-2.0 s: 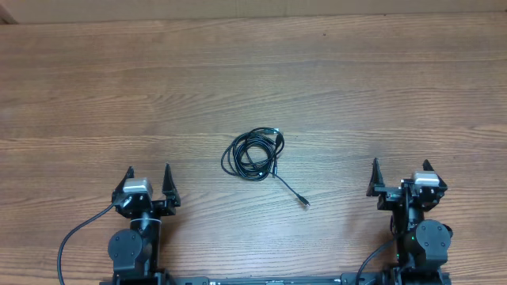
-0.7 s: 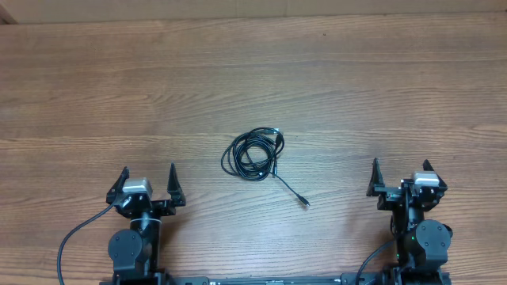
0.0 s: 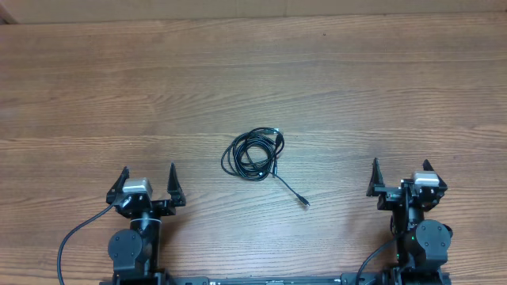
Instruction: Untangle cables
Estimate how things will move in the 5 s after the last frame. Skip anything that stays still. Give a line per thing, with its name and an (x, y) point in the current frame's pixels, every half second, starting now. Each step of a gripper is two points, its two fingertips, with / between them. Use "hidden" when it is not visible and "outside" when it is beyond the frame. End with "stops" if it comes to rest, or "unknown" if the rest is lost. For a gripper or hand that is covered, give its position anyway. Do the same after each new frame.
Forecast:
robot's left gripper: (129, 169)/(171, 166) (128, 169)/(170, 166) (73, 167)/(127, 151) outside outside outside outside outside outside outside outside
robot's right gripper: (377, 162)/(422, 162) (377, 162)/(422, 162) (377, 162)/(422, 162) (377, 162)/(422, 162) (377, 162)/(422, 162) (377, 162)/(422, 162) (377, 162)/(423, 162) (455, 156)/outside outside outside outside

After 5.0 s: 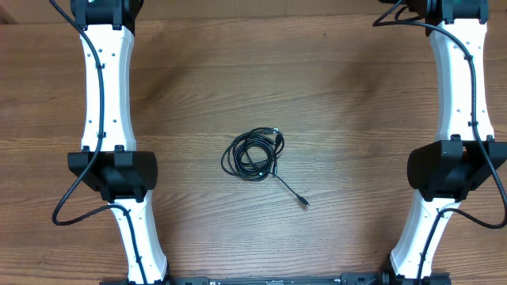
black cable with slim plug: (253, 153) (253, 153) (253, 153) (253, 153) (253, 153) (253, 153) (253, 153) (253, 153) (253, 152) (254, 140) (257, 111)
coiled black cable with silver USB plug: (254, 154) (254, 154) (254, 154) (254, 154) (254, 154) (254, 154) (254, 154) (254, 154) (254, 154) (254, 151) (254, 143)
robot's left gripper: outside (177, 24)/(212, 25) (199, 69)/(233, 65) (201, 68)/(235, 65) (197, 71)/(232, 69) (214, 114)/(244, 112) (220, 120)/(249, 119) (217, 119)/(246, 120) (213, 119)/(243, 121) stops
robot's right gripper: outside (344, 1)/(376, 5) (343, 2)/(372, 13) (332, 57)/(362, 78) (302, 66)/(335, 79) (289, 96)/(325, 104) (273, 132)/(306, 140) (264, 140)/(296, 140) (269, 134)/(297, 131) (287, 143)/(287, 143) (280, 76)/(280, 76)

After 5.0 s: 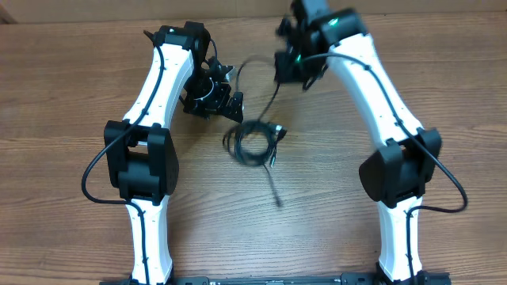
black cable with slim plug: (257, 111) (310, 61) (329, 57) (314, 102) (292, 160) (290, 160) (290, 160) (290, 160) (290, 160) (294, 162) (309, 130)
thin black cable: (257, 153) (308, 84) (315, 76) (314, 96) (327, 108) (327, 108) (327, 108) (327, 108) (327, 108) (327, 108) (327, 103)
coiled black cable with silver USB plug: (254, 143) (308, 84) (320, 83) (322, 104) (336, 116) (336, 116) (336, 116) (336, 116) (336, 116) (336, 116) (333, 112)
robot's left gripper: (211, 116)/(242, 119) (213, 111)/(243, 113) (242, 82)/(267, 75) (259, 80)/(278, 66) (241, 63)/(270, 57) (215, 30)/(253, 29) outside/(244, 0) outside outside stops
robot's right gripper: (280, 76)/(280, 76) outside outside outside outside outside (394, 2)/(431, 12) (318, 85)/(353, 108) (286, 116)/(311, 144) (298, 138)/(299, 139) (297, 111)/(297, 111)

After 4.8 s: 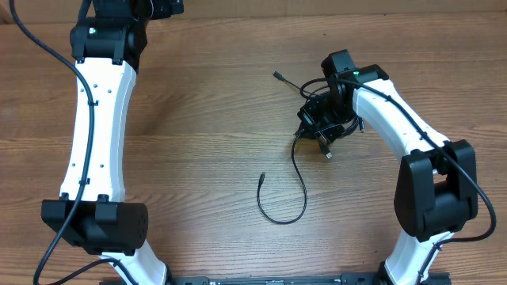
black cable with slim plug: (301, 165) (321, 78) (349, 43) (394, 30) (410, 37) (462, 73) (487, 98) (476, 98) (462, 94) stops
thin black cable: (327, 108) (326, 95) (326, 67) (335, 73) (340, 78) stops
coiled black cable with silver USB plug: (336, 116) (330, 106) (329, 77) (338, 87) (342, 95) stops
robot's left gripper: outside outside outside outside (187, 1)/outside outside outside outside outside outside outside
robot's right gripper: (298, 136)/(298, 136) (312, 31)/(312, 31) outside outside outside outside outside (475, 38)/outside outside (365, 52)/(394, 77) (351, 93)/(372, 121)

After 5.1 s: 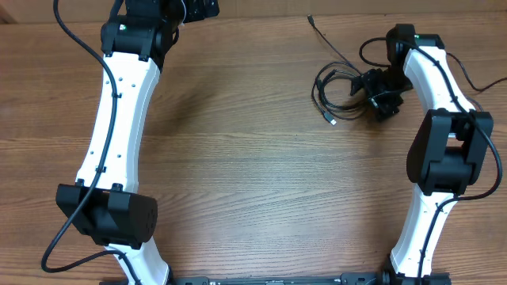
thin black cable: (340, 78) (340, 78) (340, 79) (340, 80) (344, 70) (356, 49) (410, 67) (377, 49) (411, 74) (446, 93) (481, 149)
coiled black cable with silver USB plug: (342, 95) (342, 95) (342, 95) (342, 97) (345, 93) (351, 85) stops
robot's left gripper: outside (166, 2)/outside (160, 6)/outside (159, 4)/outside outside outside outside outside outside outside outside
robot's right gripper: (353, 98)/(369, 120) (336, 97)/(349, 115) (339, 105)/(352, 122) (346, 115)/(346, 115) (367, 54)/(367, 54) outside outside outside outside outside outside

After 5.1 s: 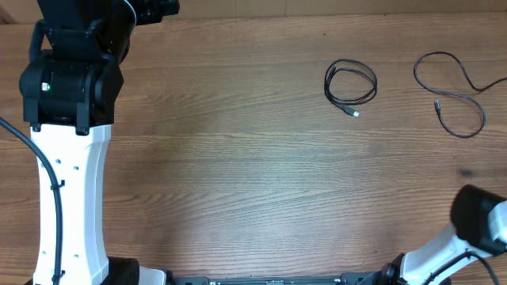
thin black cable: (487, 174) (493, 202) (493, 180) (494, 195) (496, 188) (475, 146) stops
robot's right gripper: outside outside outside outside outside outside (411, 13)/(447, 33) (458, 52)/(477, 84) (435, 52)/(443, 77) (465, 11)/(466, 13) (439, 51)/(456, 79)

